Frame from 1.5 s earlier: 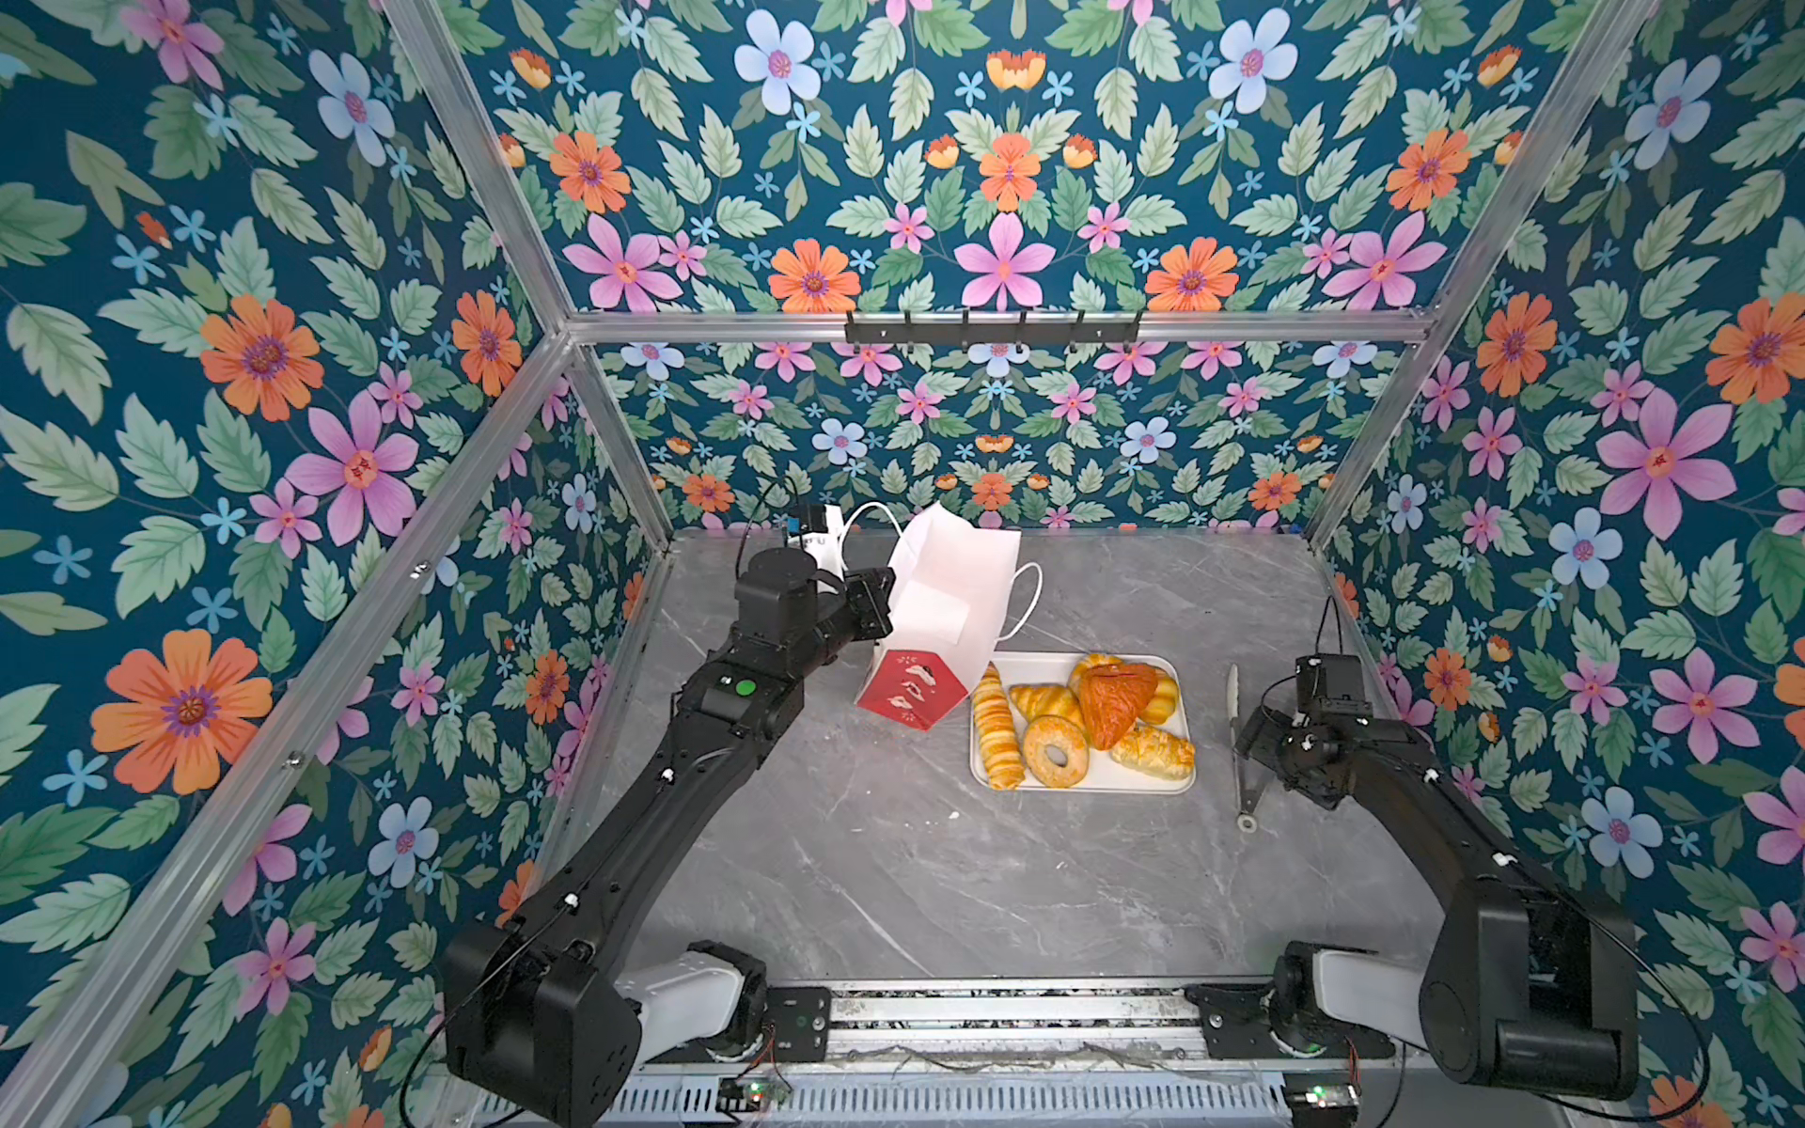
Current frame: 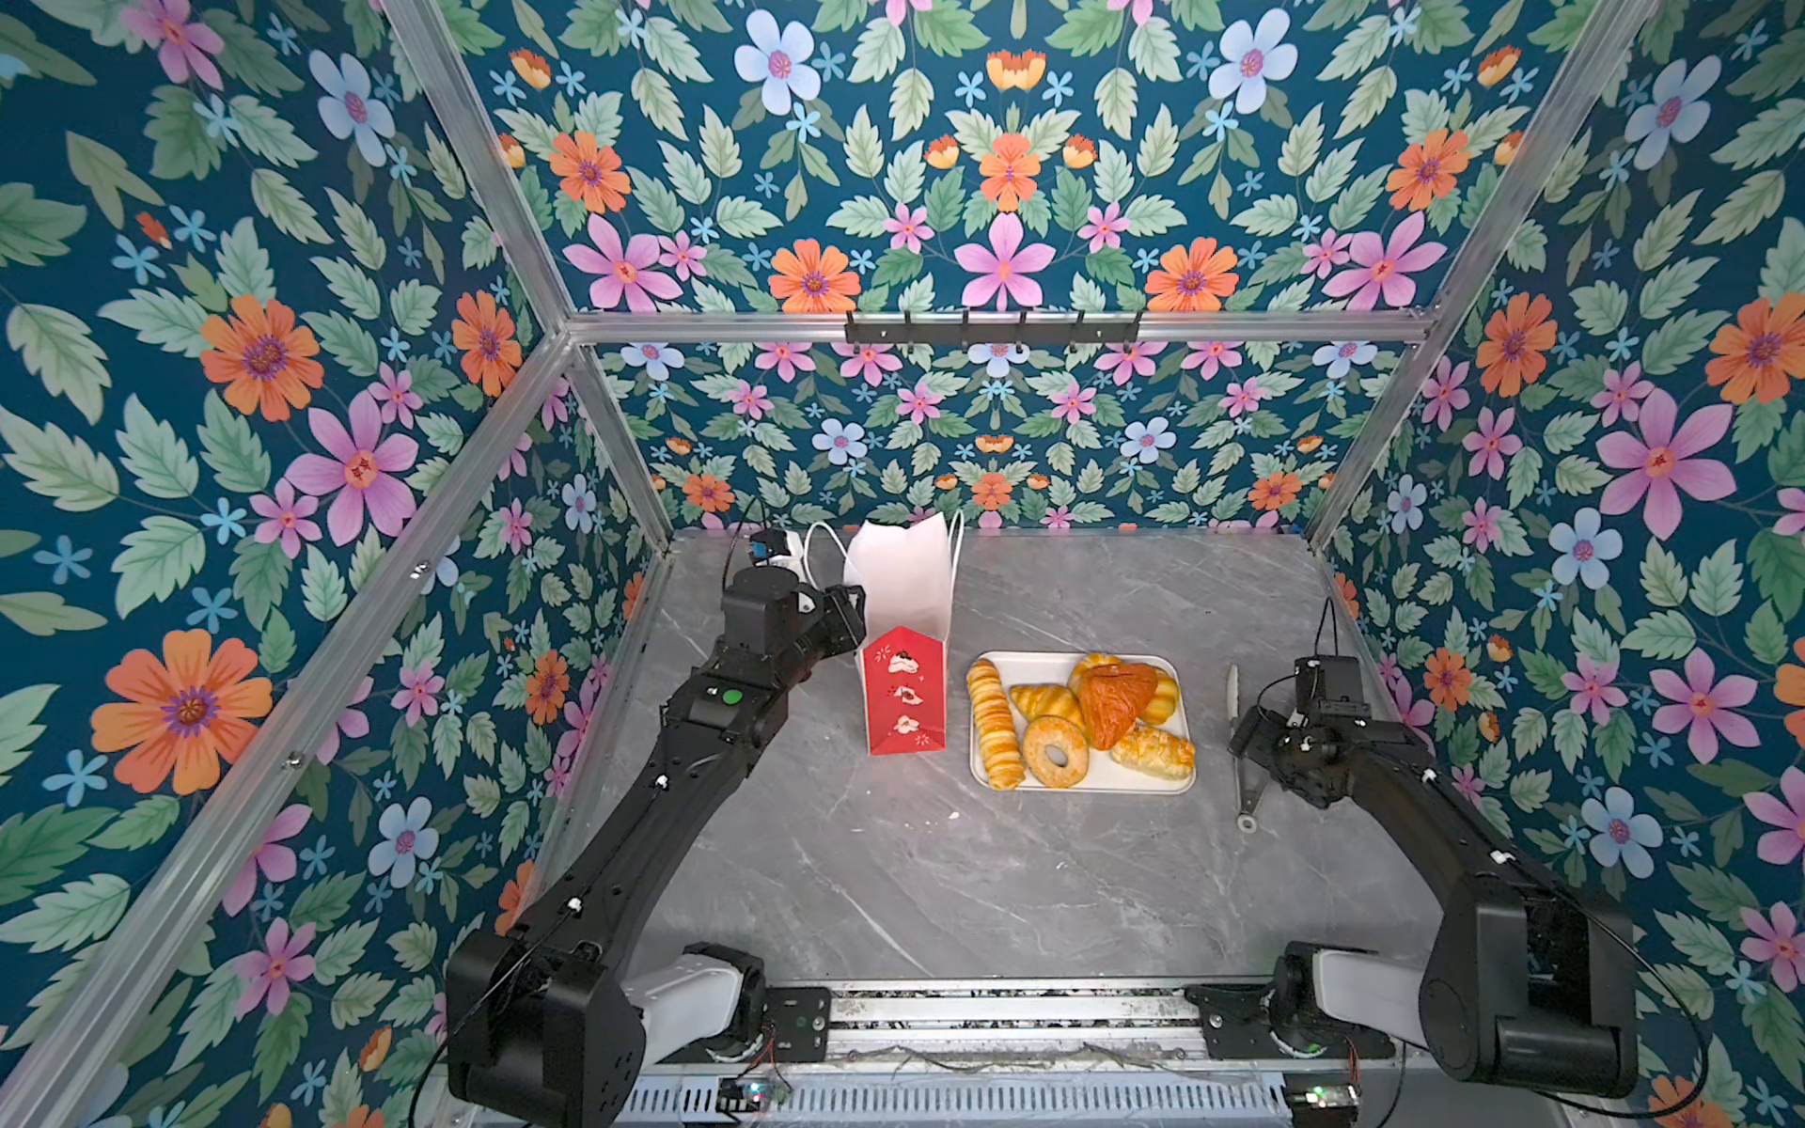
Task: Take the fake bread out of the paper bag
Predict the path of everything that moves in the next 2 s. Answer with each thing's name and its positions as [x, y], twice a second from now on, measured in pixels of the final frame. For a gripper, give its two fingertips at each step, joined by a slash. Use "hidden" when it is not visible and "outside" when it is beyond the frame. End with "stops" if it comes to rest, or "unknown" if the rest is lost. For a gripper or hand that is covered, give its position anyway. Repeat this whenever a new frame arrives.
left gripper: [840, 587]/[860, 603] [775, 644]/[823, 643] [709, 702]/[785, 683] [687, 713]/[773, 691] [695, 692]/[778, 677]
right gripper: [1235, 744]/[1258, 708] [1233, 728]/[1259, 704] [1231, 712]/[1260, 701] [1225, 703]/[1269, 698] [1217, 700]/[1283, 697]

